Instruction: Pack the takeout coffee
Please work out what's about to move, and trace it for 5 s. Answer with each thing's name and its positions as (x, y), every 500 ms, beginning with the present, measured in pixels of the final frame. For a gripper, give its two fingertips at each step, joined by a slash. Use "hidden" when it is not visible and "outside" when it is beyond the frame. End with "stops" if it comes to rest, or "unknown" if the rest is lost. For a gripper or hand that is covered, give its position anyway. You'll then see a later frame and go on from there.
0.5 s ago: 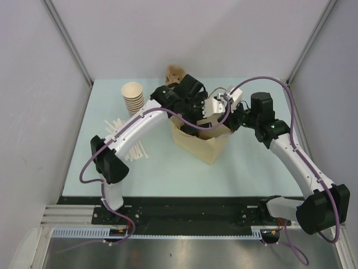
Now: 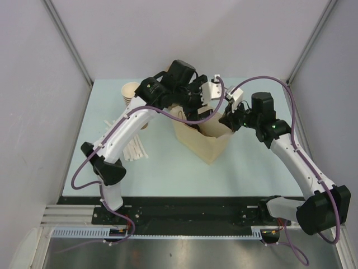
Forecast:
white wrapped straw: (120, 133) (120, 133) (120, 133) (120, 133) (120, 133) (120, 133) (120, 133) (120, 133) (115, 132) (107, 113) (130, 72)
robot's left gripper: (202, 98)/(205, 119) (191, 77)/(203, 95) (145, 76)/(163, 84) (84, 98)/(104, 94) (91, 135)/(103, 126) (103, 130)/(107, 126) (112, 130)/(114, 127) (113, 130)/(115, 128) (111, 125)/(111, 125) (102, 105)/(102, 105) (134, 62)/(134, 62)
robot's right gripper: (219, 120)/(219, 120) (219, 125)/(219, 125) (218, 127)/(218, 127) (217, 126)/(220, 123) (217, 122)/(227, 112) (222, 116)/(237, 103) (222, 116)/(238, 104) (223, 117)/(239, 104) (222, 116)/(239, 103) (225, 113)/(242, 99) (220, 90)/(235, 76)

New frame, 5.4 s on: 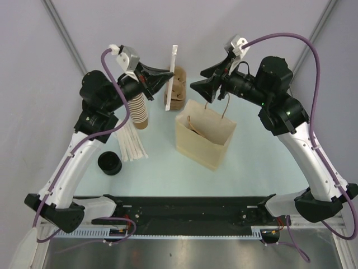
white wrapped straw: (171, 78) (180, 77) (183, 81) (189, 84) (205, 93) (210, 122) (204, 135) hidden hidden hidden hidden
robot's left gripper: (173, 72)/(173, 72) (181, 73)/(181, 73) (184, 76)/(184, 76) (181, 72)/(189, 85) (151, 71)/(166, 81) (147, 79)/(163, 88) (145, 86)/(161, 94) (141, 90)/(158, 96) (131, 81)/(149, 88) (123, 94)/(141, 101) (119, 137)/(136, 141)
robot's right gripper: (192, 83)/(201, 72) (187, 62)/(195, 52) (180, 63)/(187, 54) (183, 60)/(183, 60) (203, 63)/(203, 63) (199, 108)/(199, 108) (196, 127)/(196, 127) (195, 128)/(199, 122) (211, 96)/(226, 83) (257, 102)/(281, 98) (253, 136)/(273, 136)

